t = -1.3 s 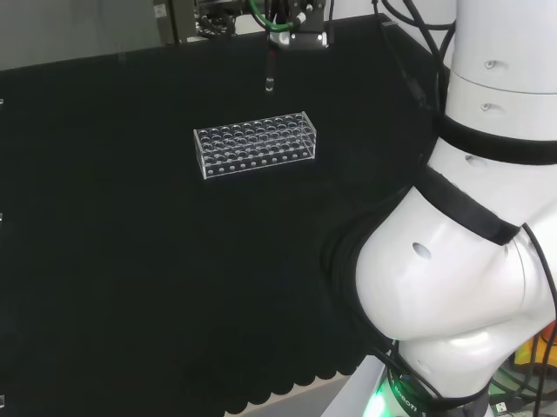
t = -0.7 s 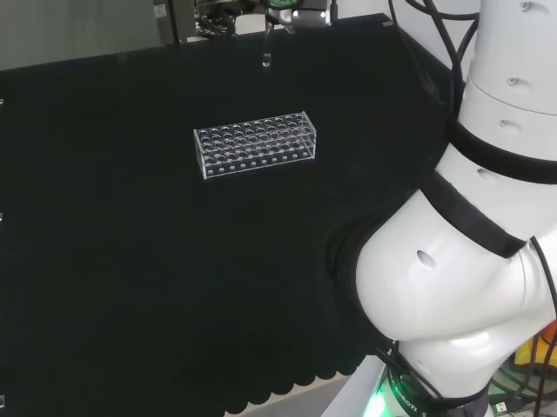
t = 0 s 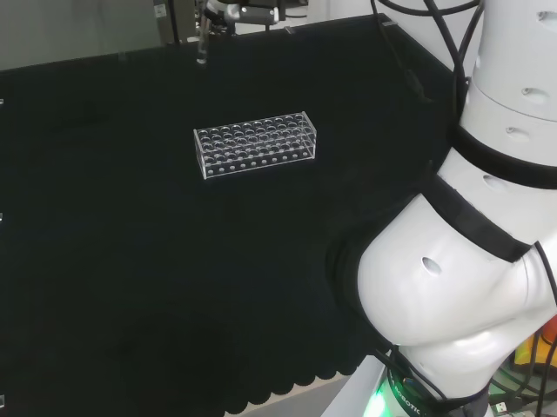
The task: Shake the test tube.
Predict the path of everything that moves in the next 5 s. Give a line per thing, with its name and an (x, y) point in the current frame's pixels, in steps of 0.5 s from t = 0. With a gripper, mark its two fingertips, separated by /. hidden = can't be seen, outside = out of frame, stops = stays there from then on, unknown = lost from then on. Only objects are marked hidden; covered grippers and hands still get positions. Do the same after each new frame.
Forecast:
clear glass test tube: (205, 36) (219, 36) (290, 42) (274, 43) (258, 44) (225, 40) (203, 36) (248, 35) (308, 28) (304, 31) (300, 34)
robot gripper: (203, 15)/(214, 17) (217, 15)/(228, 16) (285, 19)/(297, 18) (270, 20)/(282, 20) (255, 20)/(267, 21) (223, 17)/(234, 19) (201, 12)/(212, 14) (244, 12)/(255, 12) (303, 4)/(315, 3) (299, 8)/(311, 7) (295, 10)/(307, 10)

